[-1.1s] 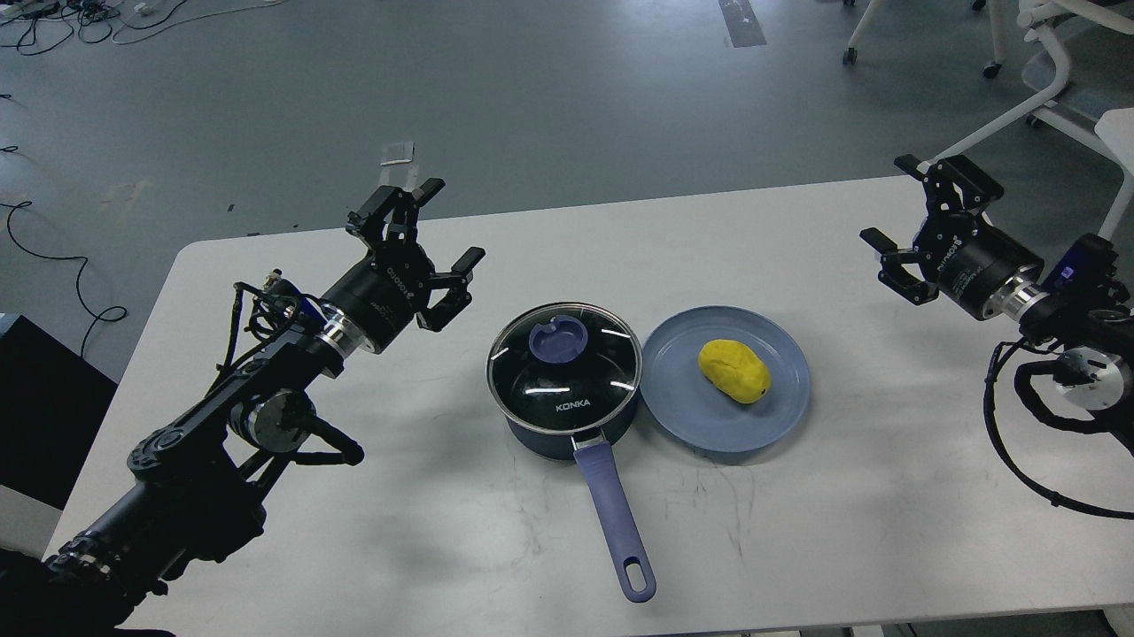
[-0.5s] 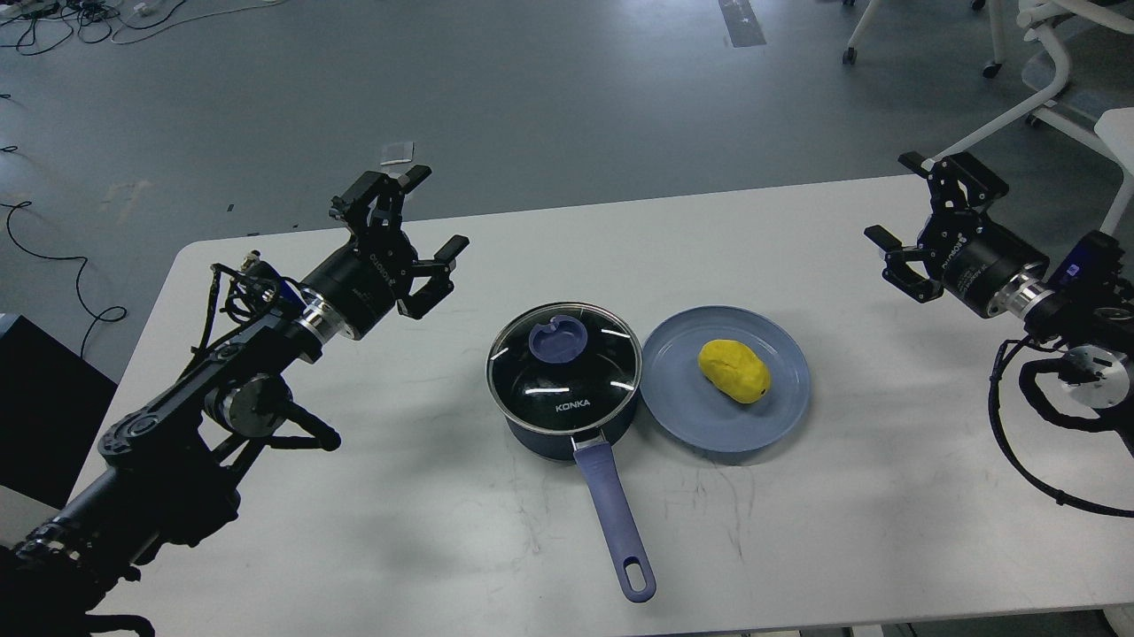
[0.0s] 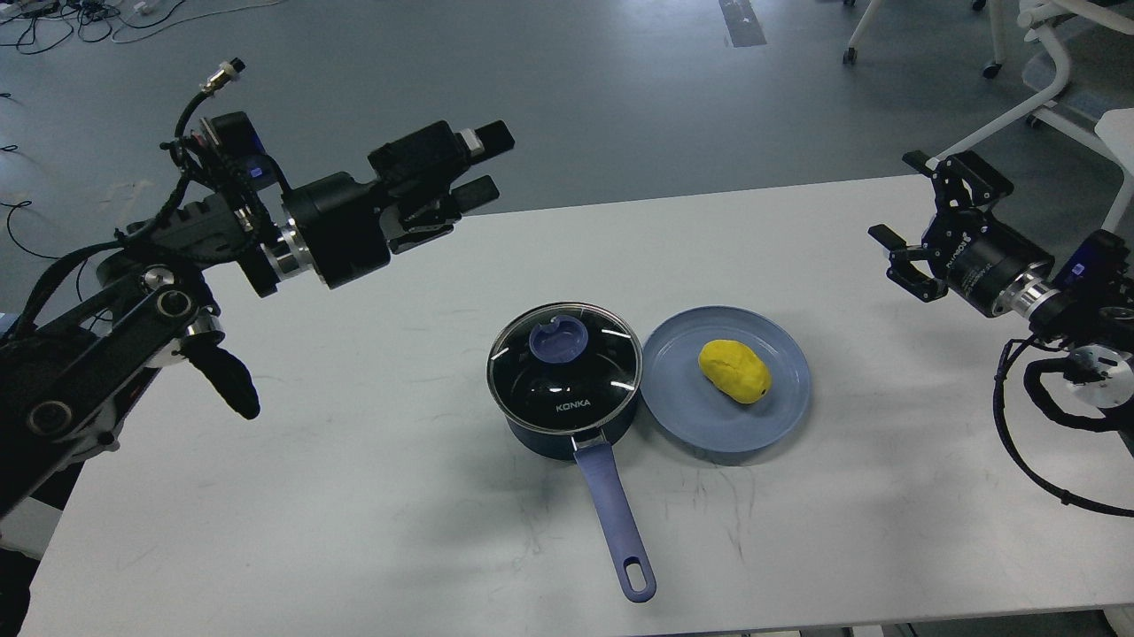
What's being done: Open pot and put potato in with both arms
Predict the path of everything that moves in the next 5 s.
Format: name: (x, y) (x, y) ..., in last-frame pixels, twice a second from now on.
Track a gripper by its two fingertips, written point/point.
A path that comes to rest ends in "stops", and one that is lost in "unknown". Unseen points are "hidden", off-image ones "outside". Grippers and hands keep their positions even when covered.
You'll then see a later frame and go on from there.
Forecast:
glass pot lid with blue knob: (563, 366) (563, 366) (563, 366) (565, 366) (538, 366) (455, 364) (371, 363) (339, 401) (343, 420) stops
robot's left gripper: (496, 123)/(489, 176) (617, 304)/(568, 256) (605, 354)/(561, 302) (595, 368)/(552, 320) (586, 364)/(559, 335) (562, 329)/(539, 304) (388, 334)/(364, 311) (351, 399)/(324, 380) (355, 419)/(322, 398) (378, 396)/(330, 377) (386, 120)/(389, 176)

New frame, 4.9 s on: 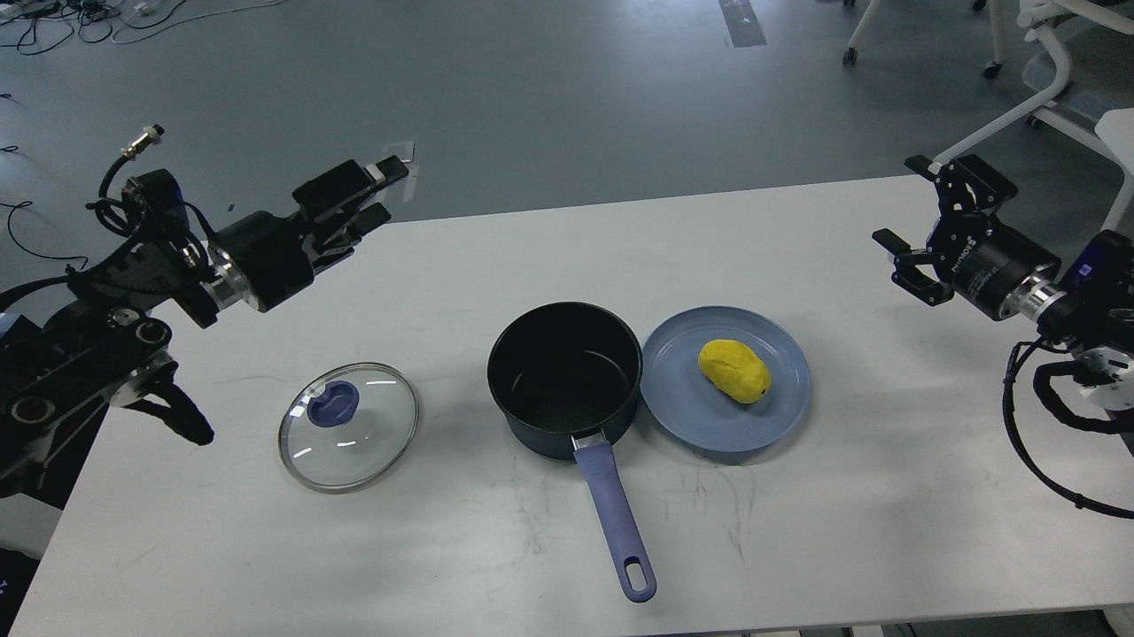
yellow potato: (734, 370) (734, 370) (734, 370) (734, 370) (734, 370) (734, 368) (730, 348) (695, 322) (624, 351) (554, 379) (540, 403)
robot's left gripper: (398, 172)/(383, 213) (374, 169)/(413, 233) (417, 191)/(451, 254) (417, 182)/(452, 245) (420, 176)/(456, 240) (415, 174)/(451, 239) (416, 173)/(452, 238) (407, 170)/(444, 236) (393, 165)/(432, 230) (391, 154)/(431, 221) (390, 154)/(431, 221)
robot's right gripper: (910, 165)/(878, 234) (894, 179)/(867, 247) (810, 180)/(843, 215) (741, 325)/(787, 291) (732, 366)/(773, 321) (729, 389)/(768, 346) (733, 375)/(748, 358) (696, 289)/(712, 271) (565, 336)/(584, 319) (550, 365)/(588, 334) (575, 262)/(625, 243)

